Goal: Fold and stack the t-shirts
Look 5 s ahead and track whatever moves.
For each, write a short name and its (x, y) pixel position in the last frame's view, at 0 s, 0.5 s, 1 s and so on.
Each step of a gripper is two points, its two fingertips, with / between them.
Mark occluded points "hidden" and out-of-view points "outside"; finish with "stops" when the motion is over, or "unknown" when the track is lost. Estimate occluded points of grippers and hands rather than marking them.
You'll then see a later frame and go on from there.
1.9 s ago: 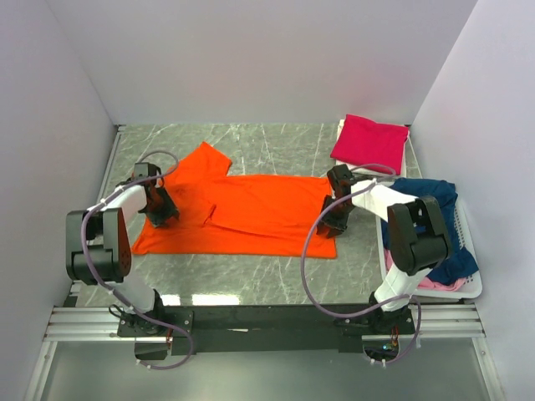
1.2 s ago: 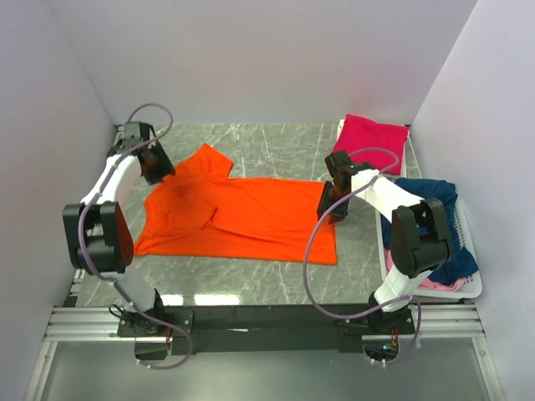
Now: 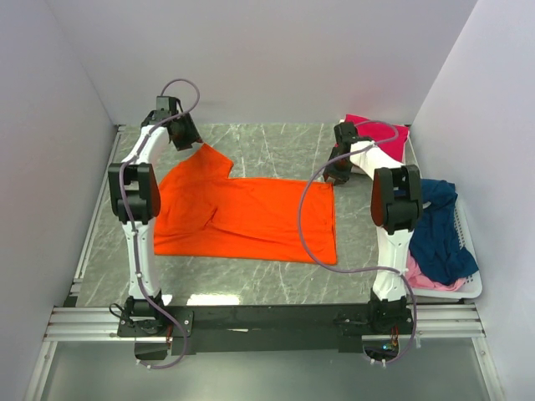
robot's left gripper: (193, 146)/(203, 141) (196, 147)/(205, 142) (200, 148)/(209, 144) (200, 147)/(209, 143) (205, 146)/(207, 144) (208, 145)/(209, 145) (212, 143)/(212, 143) (203, 138)/(203, 138) (196, 154)/(196, 154) (185, 176)/(185, 176) (175, 183)/(175, 183)
robot's right gripper: (327, 181)/(334, 184) (330, 184)/(333, 186) (330, 185)/(331, 186) (330, 186)/(331, 187) (329, 186)/(330, 187) (329, 186)/(329, 186) (330, 181)/(330, 181) (330, 172)/(330, 172) (329, 189)/(329, 189) (331, 199)/(331, 199) (331, 194)/(331, 194)

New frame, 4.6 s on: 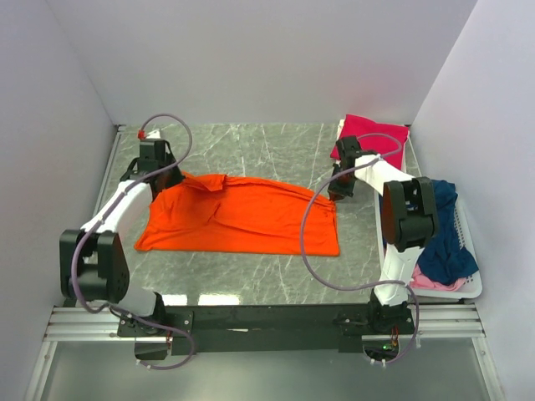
robot's left gripper: (181, 177)/(181, 177) (173, 185)/(173, 185) (163, 195)/(163, 195) (158, 202)/(158, 202) (151, 229)/(161, 219) (147, 222)/(157, 212) (142, 203)/(150, 193) (148, 200)/(156, 190) stops
robot's right gripper: (331, 200)/(331, 200) (331, 199)/(331, 199) (331, 206)/(331, 206) (333, 216)/(333, 216) (332, 216)/(343, 218) (273, 216)/(281, 215) (210, 238)/(218, 236) (203, 239)/(211, 237) (207, 237)/(207, 237) (211, 239)/(211, 239) (214, 244)/(214, 244)

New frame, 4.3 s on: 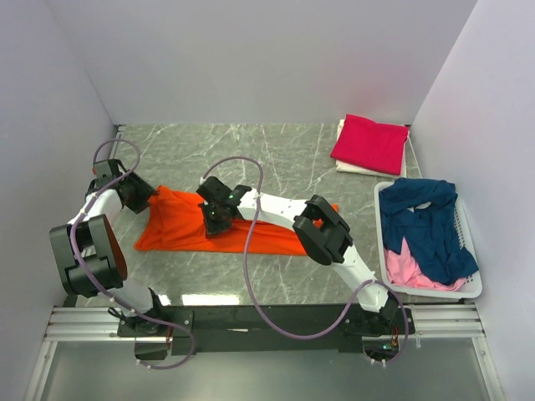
robot's left gripper: (150, 203)/(158, 193) (150, 203)/(158, 193) (152, 204)/(159, 195) (156, 194)/(162, 184) (163, 188)/(168, 181) (164, 193)/(167, 190) (166, 192)/(166, 192) (163, 195)/(163, 195) (151, 201)/(151, 201) (150, 201)/(151, 200) (130, 191)/(139, 180)
robot's right gripper: (208, 237)/(208, 237) (213, 241)/(213, 241) (212, 246)/(217, 245) (238, 220)/(246, 219) (301, 203)/(310, 204) (322, 205)/(331, 206) (333, 203)/(342, 205) (335, 208)/(336, 208) (336, 203)/(336, 203) (336, 203)/(336, 203) (337, 194)/(345, 196)

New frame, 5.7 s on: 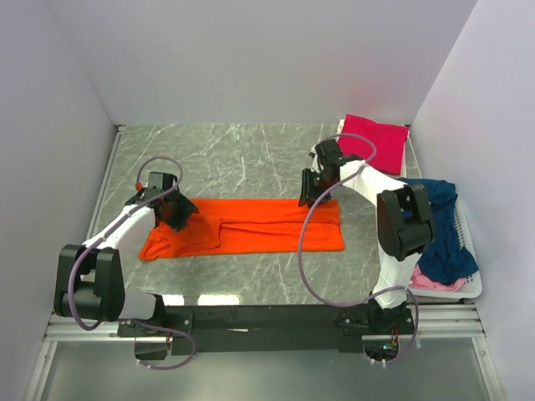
orange t-shirt: (240, 226) (241, 224) (247, 211) (249, 209) (247, 207) (246, 206) (249, 207) stops
robot's left gripper: (188, 223)/(197, 212) (187, 230)/(197, 220) (193, 186)/(204, 180) (204, 172)/(216, 168) (197, 163)/(210, 158) (194, 171)/(206, 165) (209, 160)/(221, 157) (233, 152)/(243, 151) (238, 150)/(248, 148) (221, 129)/(233, 127) (200, 228)/(213, 223)
robot's right gripper: (300, 205)/(307, 206) (301, 217)/(308, 219) (295, 232)/(302, 233) (291, 241)/(299, 241) (292, 228)/(300, 227) (289, 243)/(296, 242) (278, 253)/(285, 253) (263, 261)/(270, 262) (250, 256)/(260, 256) (279, 273)/(292, 272) (280, 281)/(292, 281)

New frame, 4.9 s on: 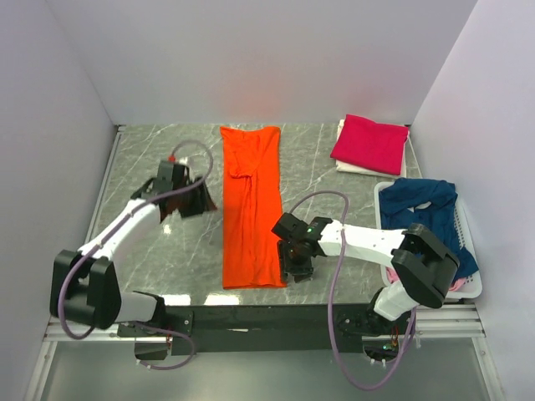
orange t-shirt: (252, 207) (252, 207) (252, 207) (252, 207) (252, 207) (252, 207) (252, 206) (252, 200) (252, 192) (251, 185) (250, 178)
robot's left gripper: (203, 212)/(216, 207) (203, 243)/(217, 237) (210, 274)/(224, 268) (217, 281)/(229, 276) (226, 280)/(227, 280) (224, 281)/(224, 281) (224, 276)/(224, 276) (228, 258)/(228, 258) (226, 241)/(226, 241) (227, 214)/(227, 214) (225, 191)/(225, 191)
robot's right gripper: (282, 280)/(294, 280) (281, 284)/(290, 284) (284, 286)/(285, 286) (284, 286)/(284, 286) (284, 286)/(284, 286) (285, 286)/(285, 286) (288, 282)/(288, 282) (285, 262)/(285, 262) (287, 241)/(287, 241) (286, 213)/(286, 213) (280, 186)/(280, 186)

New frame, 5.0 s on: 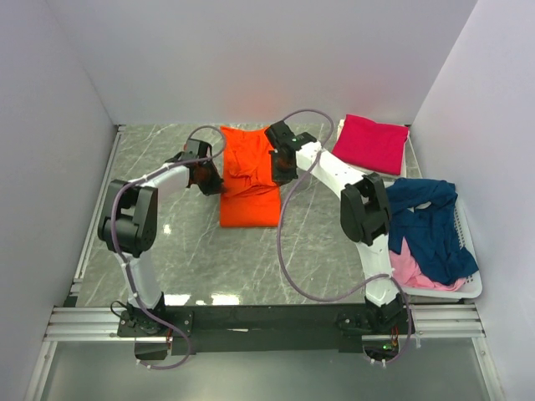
orange t-shirt: (250, 178) (249, 175) (249, 175) (249, 175) (251, 180) (249, 188) (246, 197) stops
robot's left gripper: (225, 190)/(225, 190) (220, 185)/(226, 180) (224, 178)/(234, 172) (245, 216)/(254, 213) (249, 226)/(259, 224) (247, 238)/(257, 237) (241, 247)/(252, 245) (226, 220)/(240, 217) (200, 241)/(213, 234) stops
robot's right gripper: (279, 185)/(279, 185) (275, 179)/(282, 179) (274, 180)/(284, 180) (259, 193)/(268, 194) (250, 204)/(258, 205) (247, 196)/(255, 197) (246, 181)/(255, 182) (272, 193)/(283, 195) (272, 238)/(282, 239) (272, 243)/(281, 244) (274, 248)/(277, 249)

